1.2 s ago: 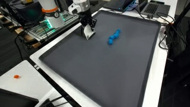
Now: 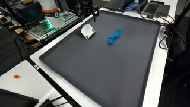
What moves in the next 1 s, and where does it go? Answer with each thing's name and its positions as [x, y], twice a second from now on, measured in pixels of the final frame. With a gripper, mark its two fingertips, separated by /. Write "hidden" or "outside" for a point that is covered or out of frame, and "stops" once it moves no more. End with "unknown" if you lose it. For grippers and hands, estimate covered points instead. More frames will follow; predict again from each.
gripper: [82, 22]/[94, 21] [89, 15]/[100, 12] [97, 10]/[105, 5]

